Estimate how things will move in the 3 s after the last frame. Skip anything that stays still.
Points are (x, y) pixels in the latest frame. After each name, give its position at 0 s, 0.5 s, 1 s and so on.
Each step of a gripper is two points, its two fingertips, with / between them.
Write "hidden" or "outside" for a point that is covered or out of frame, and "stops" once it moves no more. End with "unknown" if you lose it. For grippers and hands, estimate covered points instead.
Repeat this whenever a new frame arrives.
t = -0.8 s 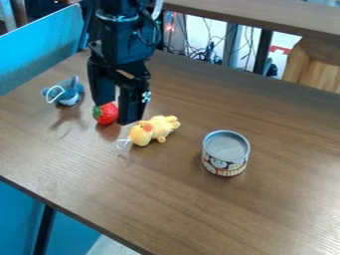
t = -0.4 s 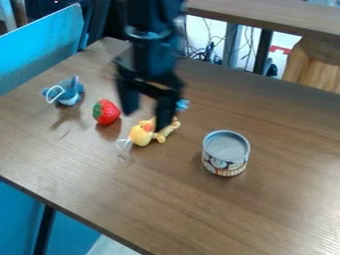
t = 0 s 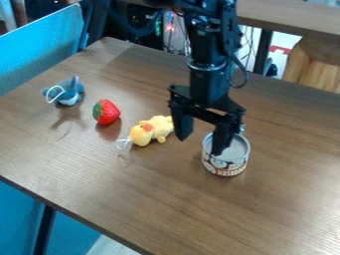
round mushroom tin can: (226, 153) (226, 153) (226, 153) (218, 160) (211, 174) (208, 186) (208, 186)
black robot gripper: (182, 139)/(215, 155) (216, 125)/(248, 138) (225, 123)/(257, 135) (212, 139)/(246, 152) (202, 154)/(237, 170) (195, 159)/(233, 178) (191, 144)/(231, 161)

